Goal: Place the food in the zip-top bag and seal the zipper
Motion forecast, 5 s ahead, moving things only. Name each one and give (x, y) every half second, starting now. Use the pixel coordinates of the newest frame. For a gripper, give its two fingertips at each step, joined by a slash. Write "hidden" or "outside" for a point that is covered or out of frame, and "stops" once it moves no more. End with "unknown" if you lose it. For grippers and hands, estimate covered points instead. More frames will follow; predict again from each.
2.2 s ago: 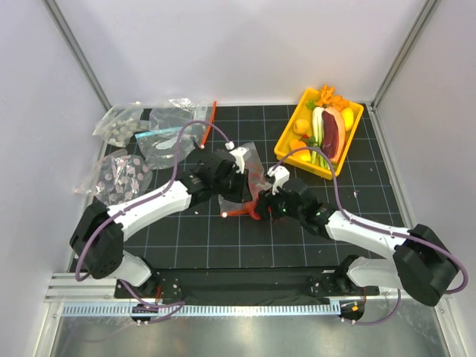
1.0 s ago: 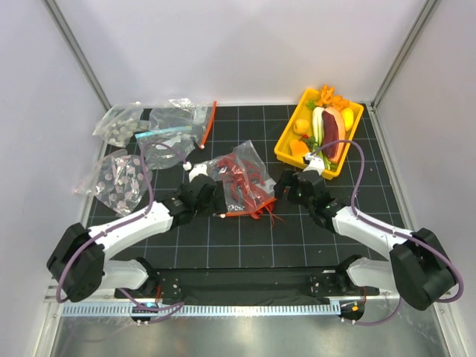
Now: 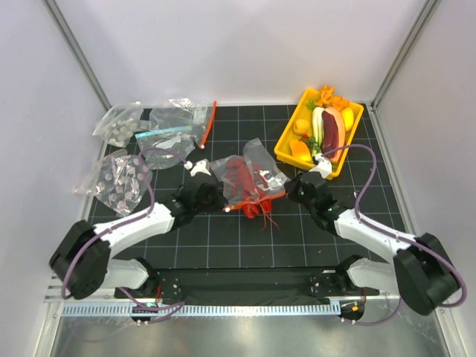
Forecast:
clear zip-top bag with orange zipper: (250, 175) (259, 178) (281, 188) (287, 190) (287, 190) (287, 190) (286, 190) (281, 196) (258, 195) (238, 185) (226, 189)
red toy lobster: (248, 187) (267, 177) (291, 198) (296, 203) (296, 203) (296, 203) (294, 205) (287, 211) (270, 215) (245, 204) (240, 199)
robot's left gripper: (226, 201)/(226, 201) (224, 172)/(224, 172) (225, 173)/(226, 173) (249, 200)/(267, 208) (278, 211)/(291, 224) (288, 206)/(296, 213) (288, 201)/(288, 201) (279, 195)/(279, 195) (262, 188)/(262, 188) (239, 181)/(239, 181) (234, 175)/(234, 175)
robot's right gripper: (287, 184)/(288, 184) (299, 157)/(300, 157) (313, 167)/(313, 167) (313, 169)/(313, 170) (315, 171)/(316, 171) (316, 171)/(317, 172) (315, 173)/(315, 173) (312, 167)/(321, 171) (295, 169)/(313, 170) (269, 185)/(281, 180) (233, 213)/(249, 205)

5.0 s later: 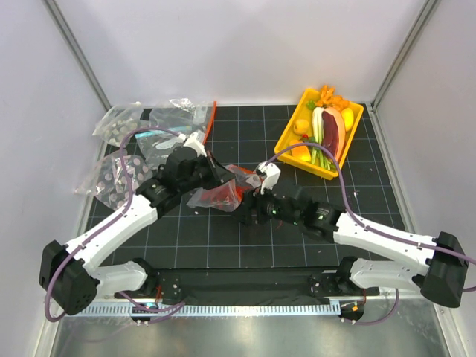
clear zip-top bag with orange zipper: (225, 189) (224, 187) (227, 185) (229, 184) (234, 184) (236, 192) (242, 219) (243, 211) (255, 199) (247, 204) (243, 203)
red toy lobster: (239, 199) (244, 201) (242, 197) (244, 194) (249, 190) (250, 195) (247, 219) (244, 211) (253, 187) (250, 199) (246, 202)
robot's left gripper: (234, 175)/(234, 175) (232, 178)/(232, 178) (233, 176)/(233, 176) (237, 178)/(237, 178) (240, 178)/(240, 178) (216, 176)/(233, 170) (207, 176)/(228, 172) (234, 202)/(237, 203) (234, 199)/(246, 202) (198, 181)/(220, 177) (238, 202)/(240, 202)
robot's right gripper: (233, 213)/(249, 205) (232, 205)/(250, 202) (230, 209)/(249, 207) (224, 209)/(242, 211) (242, 202)/(243, 203) (241, 195)/(243, 194) (258, 199)/(260, 198) (246, 179)/(248, 178) (261, 175)/(263, 174) (263, 188)/(264, 187) (257, 177)/(259, 176)

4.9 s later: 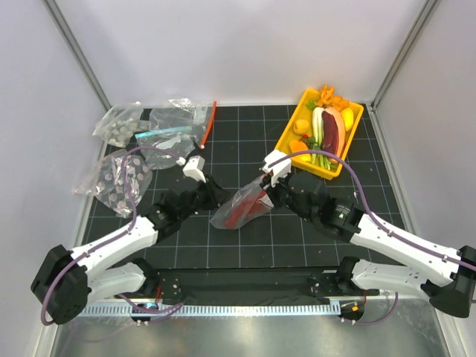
clear zip-top bag with orange zipper: (243, 205) (243, 198) (244, 196) (238, 190) (236, 191) (226, 193) (220, 203) (219, 208) (222, 207) (225, 207) (228, 205)
red toy lobster: (248, 205) (240, 192) (242, 187) (232, 182) (228, 182) (215, 184) (218, 199) (221, 203) (226, 201) (229, 201) (231, 200)
robot's left gripper: (225, 194)/(229, 193) (246, 205)/(247, 205) (253, 207)/(253, 207) (263, 210)/(263, 210) (262, 212)/(262, 212) (245, 217)/(248, 218) (217, 197)/(234, 200) (202, 168)/(223, 164) (223, 161)/(243, 157) (232, 179)/(240, 178) (225, 175)/(225, 175)
robot's right gripper: (262, 183)/(264, 181) (240, 175)/(242, 173) (238, 173)/(239, 172) (239, 171)/(240, 170) (235, 170)/(237, 169) (219, 165)/(221, 163) (237, 174)/(238, 172) (247, 181)/(249, 179) (254, 188)/(256, 186) (260, 190)/(261, 189) (261, 187)/(263, 186)

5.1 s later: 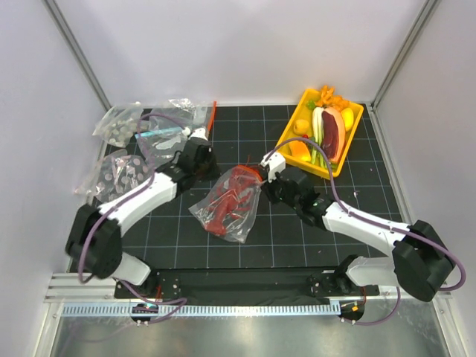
clear zip-top bag with orange zipper: (229, 205) (234, 203) (236, 203) (233, 197) (233, 192) (236, 192) (230, 190) (219, 190) (214, 189) stops
red toy lobster: (232, 200) (235, 199) (237, 198) (234, 194) (234, 189) (239, 186) (236, 186) (231, 188) (227, 185) stops
robot's left gripper: (220, 171)/(220, 171) (214, 171)/(236, 169) (223, 184)/(242, 183) (235, 180)/(235, 180) (227, 169)/(227, 169) (229, 172)/(229, 172) (224, 167)/(224, 167) (222, 166)/(230, 168) (220, 170)/(241, 175) (244, 178)/(262, 187) (237, 181)/(237, 181)
robot's right gripper: (263, 186)/(265, 185) (267, 183)/(269, 181) (268, 182)/(270, 181) (269, 183)/(271, 183) (269, 183)/(271, 182) (276, 173)/(278, 173) (247, 193)/(249, 192) (227, 218)/(238, 202) (255, 178)/(276, 169) (285, 173)/(305, 175) (298, 171)/(312, 174)

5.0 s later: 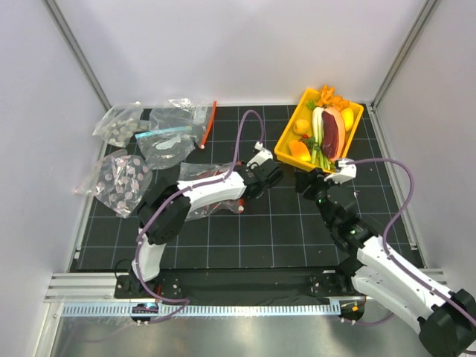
clear zip-top bag with orange zipper: (211, 190) (204, 195) (204, 195) (205, 196) (202, 201) (201, 205) (204, 201) (202, 200) (202, 197) (205, 198) (205, 201)
red toy lobster: (225, 187) (219, 197) (218, 199) (219, 200) (219, 203) (220, 206) (220, 207) (215, 206) (212, 204) (214, 206) (216, 209)
robot's left gripper: (237, 182)/(237, 182) (221, 192)/(221, 192) (221, 188)/(221, 188) (221, 186)/(221, 186) (231, 194)/(231, 194) (224, 188)/(224, 188) (219, 187)/(219, 187) (217, 187)/(217, 187) (222, 191)/(222, 191) (228, 192)/(228, 192) (227, 191)/(227, 191)
robot's right gripper: (297, 172)/(309, 175) (260, 189)/(275, 192) (242, 197)/(254, 201) (236, 202)/(241, 204) (235, 199)/(235, 199) (232, 197)/(242, 198) (234, 198)/(247, 199) (230, 205)/(235, 206) (227, 204)/(231, 204) (223, 205)/(226, 205) (224, 205)/(226, 205)

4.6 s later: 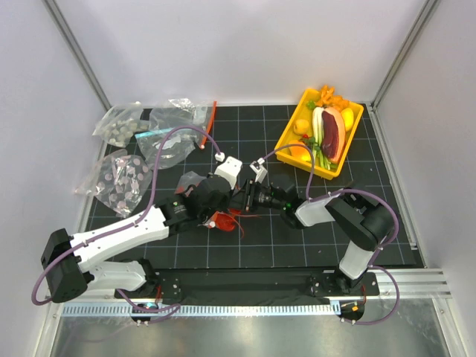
clear zip-top bag with orange zipper: (206, 199) (205, 202) (210, 199) (231, 182) (239, 177) (229, 180) (228, 179) (229, 177) (229, 177) (227, 182) (228, 184)
red toy lobster: (214, 208) (216, 209) (225, 203) (244, 190) (251, 188) (244, 189) (243, 188) (243, 188) (242, 188) (238, 191) (235, 192)
robot's left gripper: (228, 192)/(228, 192) (227, 191)/(227, 191) (228, 193)/(228, 193) (239, 199)/(239, 199) (243, 196)/(243, 196) (236, 192)/(236, 192) (241, 185)/(248, 191) (250, 181)/(252, 183) (245, 182)/(245, 182) (249, 183)/(249, 183) (257, 189)/(257, 189)
robot's right gripper: (223, 205)/(225, 205) (224, 203)/(226, 203) (236, 194)/(237, 195) (263, 185)/(264, 187) (269, 184)/(271, 186) (258, 186)/(259, 188) (257, 186)/(259, 187) (258, 186)/(261, 187) (257, 186)/(259, 188) (249, 190)/(251, 191) (246, 190)/(249, 191)

